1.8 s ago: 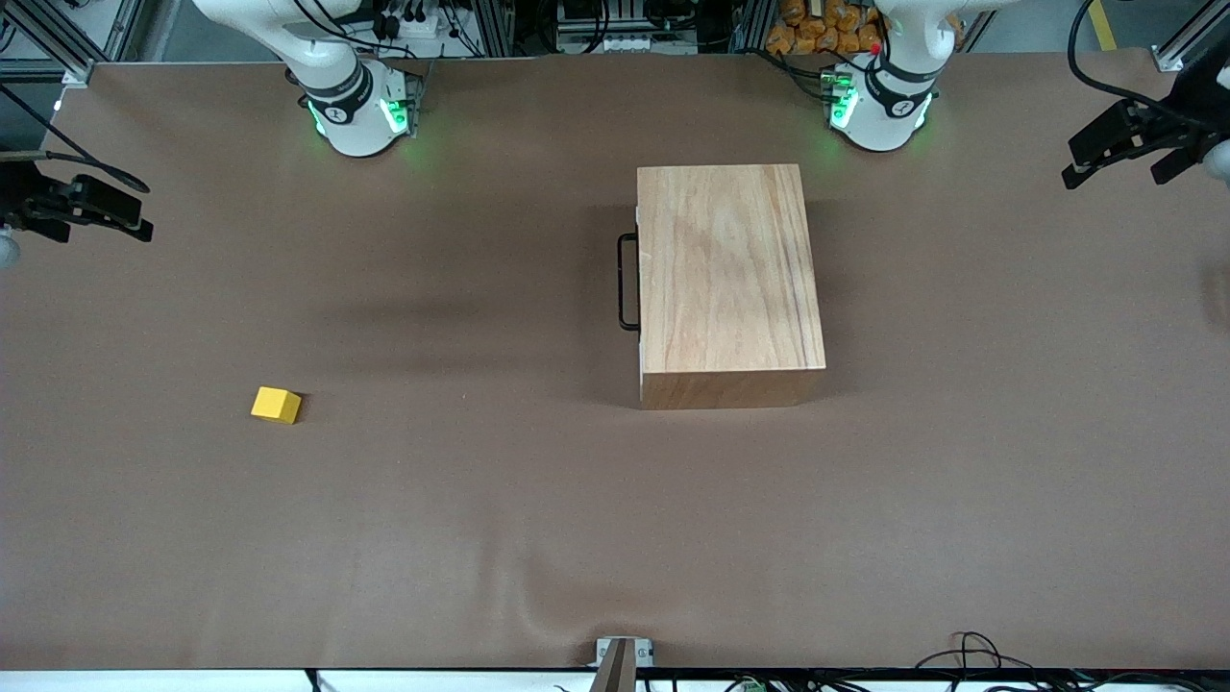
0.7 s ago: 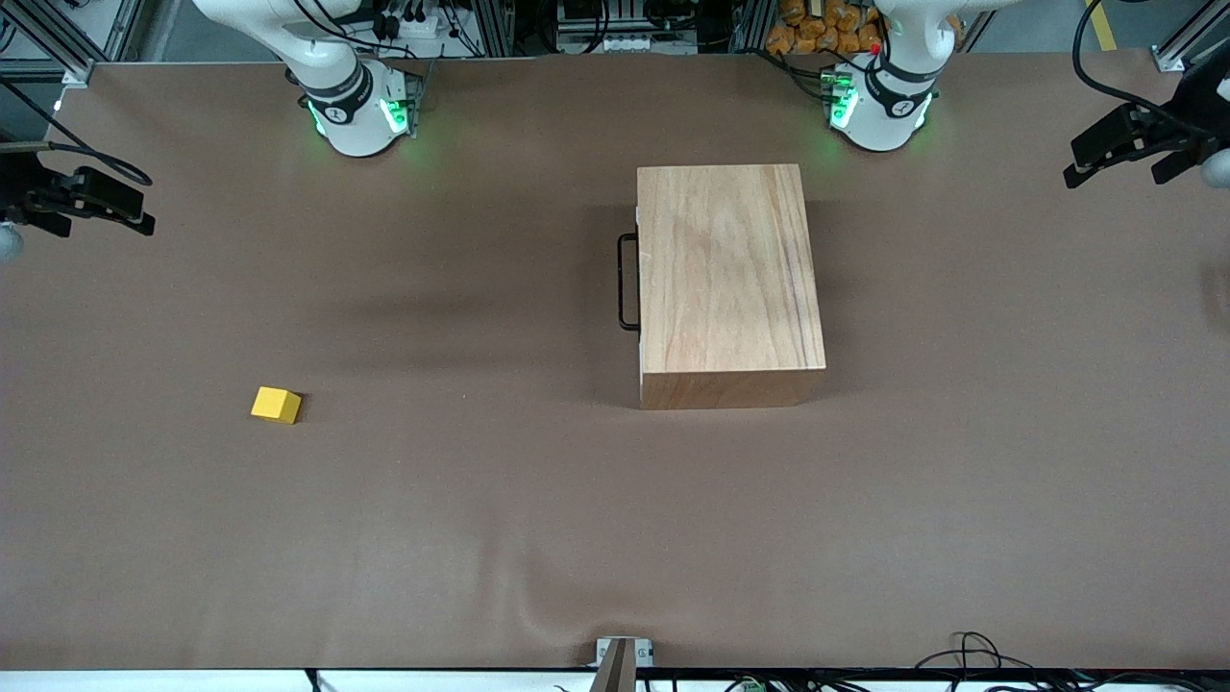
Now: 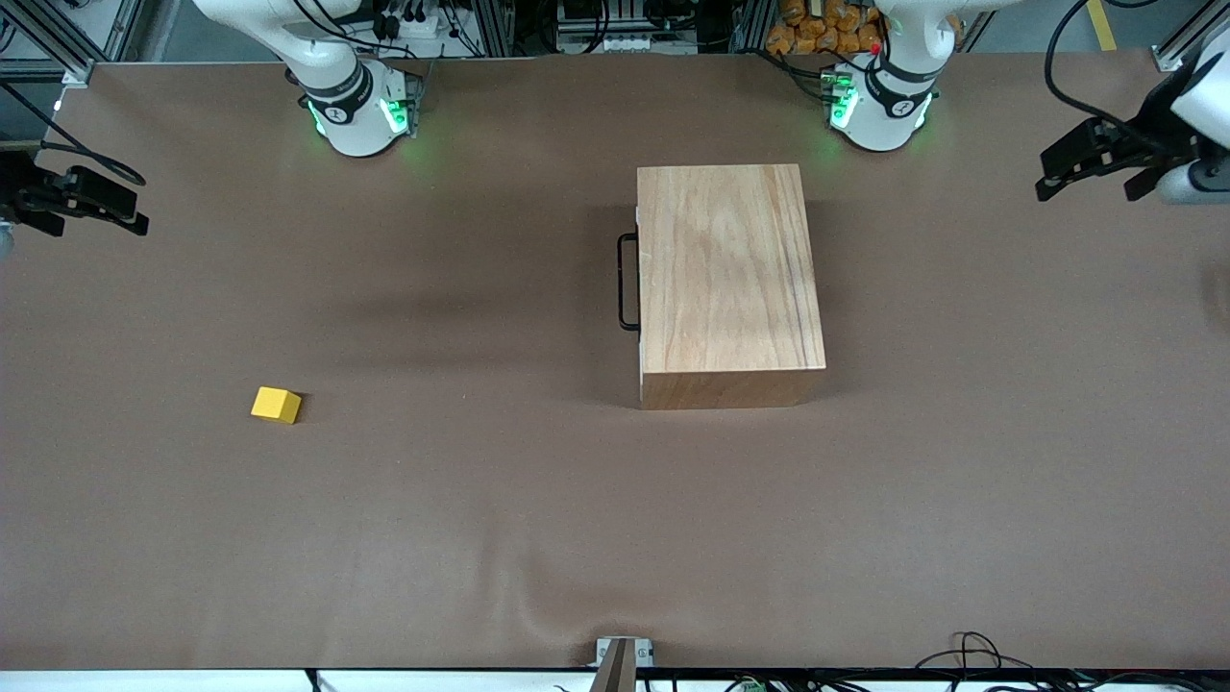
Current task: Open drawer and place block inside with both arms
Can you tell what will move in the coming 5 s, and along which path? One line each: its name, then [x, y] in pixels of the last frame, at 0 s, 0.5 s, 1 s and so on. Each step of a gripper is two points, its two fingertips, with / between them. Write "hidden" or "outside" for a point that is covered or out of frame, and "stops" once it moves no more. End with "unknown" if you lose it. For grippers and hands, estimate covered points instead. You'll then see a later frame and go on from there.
robot's left gripper: [1040, 195]/[1122, 194] [951, 252]/[1030, 263] [855, 281]/[928, 298] [809, 268]/[881, 289] [715, 276]/[784, 290] [590, 282]/[653, 288] [550, 264]/[608, 272] [556, 268]/[609, 274] [569, 271]/[621, 271] stops

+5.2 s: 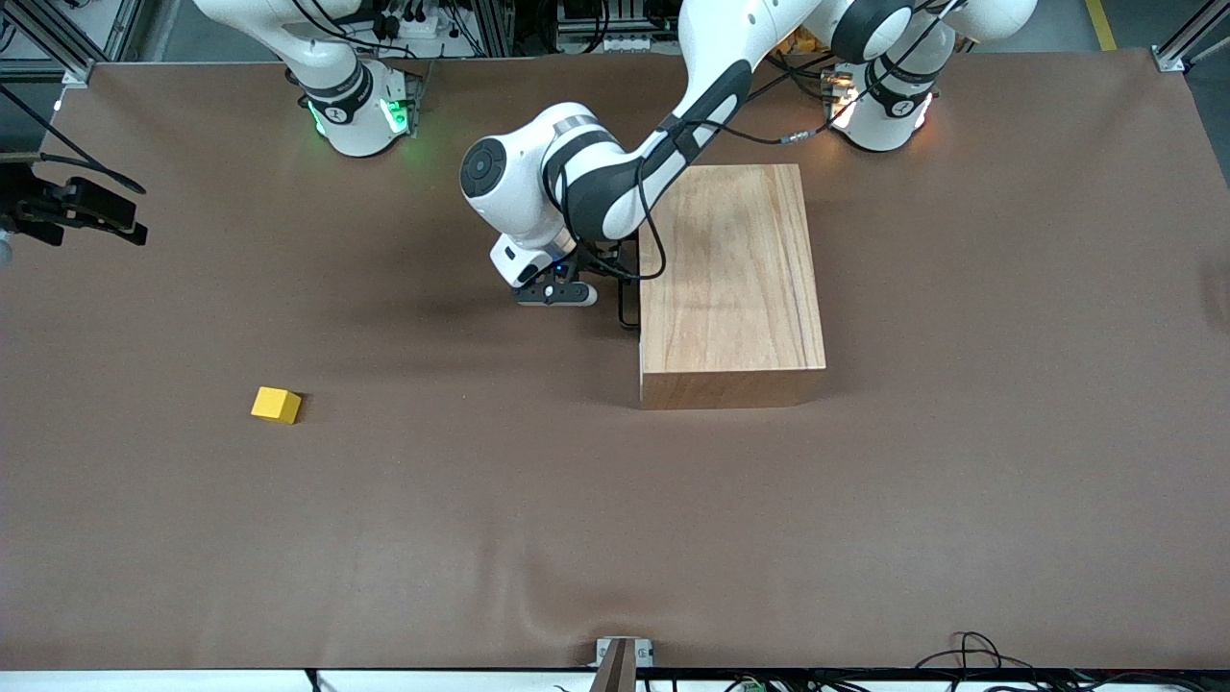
wooden drawer with black handle: [717, 284] [708, 284] [697, 284] [688, 284] [683, 284] [680, 284] [674, 285] [660, 286] [643, 286] stops
robot's left gripper: [577, 279]/[625, 278] [570, 283]/[617, 283] [563, 287]/[610, 289] [550, 284]/[598, 287] [549, 276]/[596, 280] [541, 265]/[589, 269] [535, 265]/[583, 270] [521, 260]/[569, 268] [500, 256]/[548, 268] [489, 262]/[545, 275] [653, 286]/[733, 284]

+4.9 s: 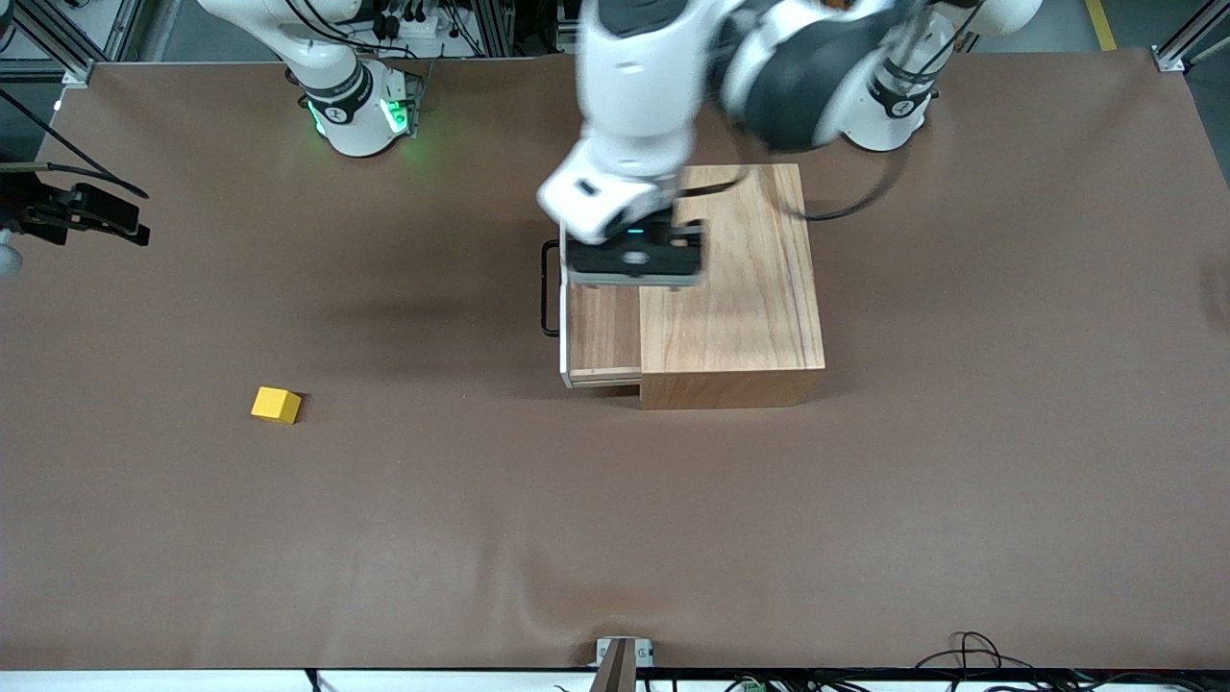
yellow block: [277, 406] [277, 406] [277, 406] [277, 406] [277, 406] [277, 406] [277, 406] [290, 381] [309, 347] [404, 302] hidden
robot's left gripper: [600, 283]/[675, 284] [871, 276]/[957, 255] [1049, 259]/[1138, 231] [1141, 227]/[1227, 200] [1130, 246]/[1216, 224] [1126, 249]/[1213, 232] [1101, 247]/[1189, 234] [1111, 248]/[1199, 233] [1131, 246]/[1218, 230] [1138, 243]/[1223, 223] [1104, 232]/[1186, 214]
robot's right gripper: [68, 237]/[144, 238] [80, 261]/[152, 263] [100, 316]/[165, 322] [148, 366]/[205, 373] [189, 400]/[242, 405] [233, 404]/[283, 408] [252, 410]/[291, 413] [242, 398]/[272, 400] [260, 349]/[295, 346] [392, 317]/[429, 311] [516, 293]/[553, 284]

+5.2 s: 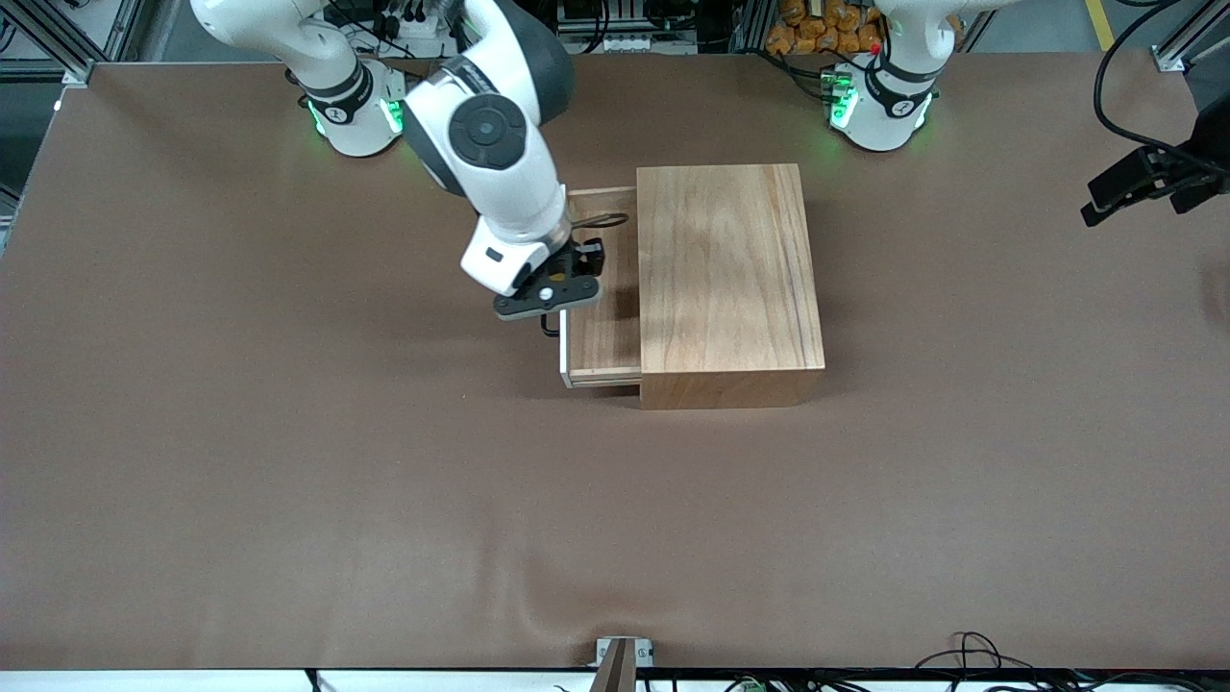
robot's right gripper: [547, 293]/[582, 286] [578, 299]/[611, 292] [576, 303]/[622, 296] [560, 304]/[618, 296] [400, 316]/[466, 306] [252, 311]/[321, 296] [141, 291]/[212, 281] [83, 261]/[156, 254] [103, 237]/[181, 233] [92, 237]/[172, 235] [85, 239]/[165, 237]

